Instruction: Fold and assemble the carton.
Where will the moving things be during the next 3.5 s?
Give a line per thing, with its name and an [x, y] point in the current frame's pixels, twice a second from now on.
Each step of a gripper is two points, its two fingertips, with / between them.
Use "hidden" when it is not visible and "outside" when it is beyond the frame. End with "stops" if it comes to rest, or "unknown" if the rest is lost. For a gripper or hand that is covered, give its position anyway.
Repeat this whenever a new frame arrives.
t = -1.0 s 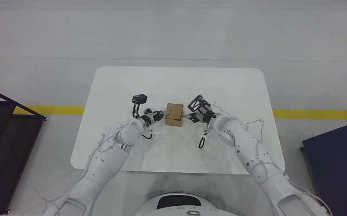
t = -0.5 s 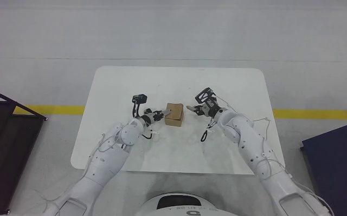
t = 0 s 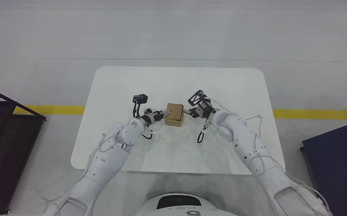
robot's left gripper: [150, 113]/[171, 111] [150, 113]/[171, 112] [150, 113]/[171, 112] [150, 113]/[171, 112] [150, 113]/[171, 111] [150, 113]/[171, 111] [148, 107]/[169, 105] [128, 97]/[151, 93]
robot's right gripper: [182, 112]/[202, 93] [181, 107]/[201, 88] [179, 111]/[198, 92] [176, 112]/[195, 93] [176, 116]/[194, 96] [180, 106]/[200, 89] [190, 103]/[212, 89] [179, 112]/[200, 96]

